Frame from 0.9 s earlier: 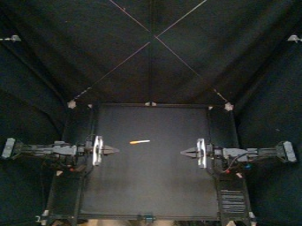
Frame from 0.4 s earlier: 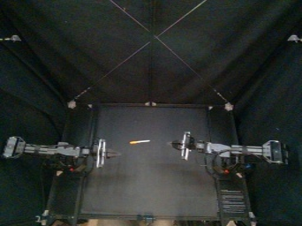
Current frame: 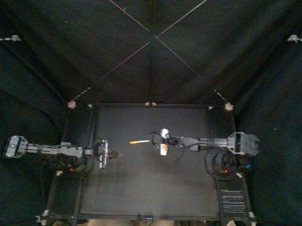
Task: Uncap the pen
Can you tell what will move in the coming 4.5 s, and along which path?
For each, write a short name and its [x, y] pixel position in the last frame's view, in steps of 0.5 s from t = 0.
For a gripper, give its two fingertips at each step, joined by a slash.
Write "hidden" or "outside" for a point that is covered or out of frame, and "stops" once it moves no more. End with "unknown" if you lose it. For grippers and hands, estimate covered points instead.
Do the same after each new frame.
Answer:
white pen body: [141, 142] [141, 142] [141, 142] [141, 140] [140, 145] [138, 151] [138, 153] [138, 152] [139, 152] [143, 152]
orange pen cap: [134, 142] [134, 142] [134, 142] [134, 140] [132, 145] [129, 152] [129, 153] [129, 153] [128, 152] [126, 152]
left gripper: [123, 155]/[123, 156] [123, 155]/[123, 156] [123, 155]/[123, 156] [123, 153]/[122, 158] [124, 150]/[124, 158] [126, 147]/[126, 158] [129, 148]/[129, 158] [130, 150]/[130, 155] [130, 151]/[130, 154] [128, 151]/[128, 154]
right gripper: [151, 140]/[151, 147] [143, 138]/[143, 147] [142, 139]/[142, 146] [142, 139]/[142, 142] [141, 144]/[141, 146] [139, 150]/[139, 152] [139, 151]/[139, 154] [140, 151]/[140, 153] [141, 151]/[141, 153] [145, 151]/[145, 153]

